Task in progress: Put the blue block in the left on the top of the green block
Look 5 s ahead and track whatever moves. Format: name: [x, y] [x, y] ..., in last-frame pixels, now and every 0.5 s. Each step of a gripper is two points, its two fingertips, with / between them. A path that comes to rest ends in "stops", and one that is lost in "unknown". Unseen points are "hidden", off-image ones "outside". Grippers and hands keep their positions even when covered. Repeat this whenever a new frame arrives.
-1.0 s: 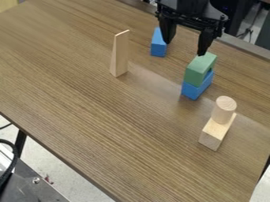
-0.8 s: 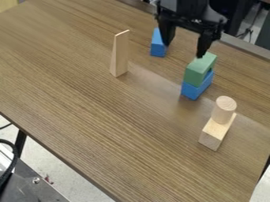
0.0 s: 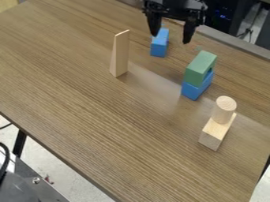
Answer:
blue rectangular block: [159, 42] [159, 42] [159, 42] [159, 42] [156, 41] [153, 41] [165, 46] [180, 50] [195, 56] [201, 57] [202, 54]
black robot gripper: [154, 36]/[186, 43] [154, 30]/[184, 36] [152, 30]/[181, 36] [145, 34]/[172, 41] [143, 42]/[165, 46] [142, 46]/[161, 49] [153, 50]/[174, 55] [167, 54]/[190, 61] [181, 59]/[205, 67] [187, 59]/[211, 68] [188, 56]/[212, 65]

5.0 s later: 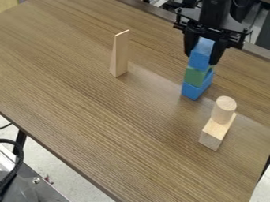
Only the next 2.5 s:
blue rectangular block: [202, 54] [200, 52] [199, 51] [197, 56] stops
black robot gripper: [188, 56]/[212, 65] [185, 55]/[208, 62] [185, 54]/[208, 62] [183, 59]/[206, 67] stops

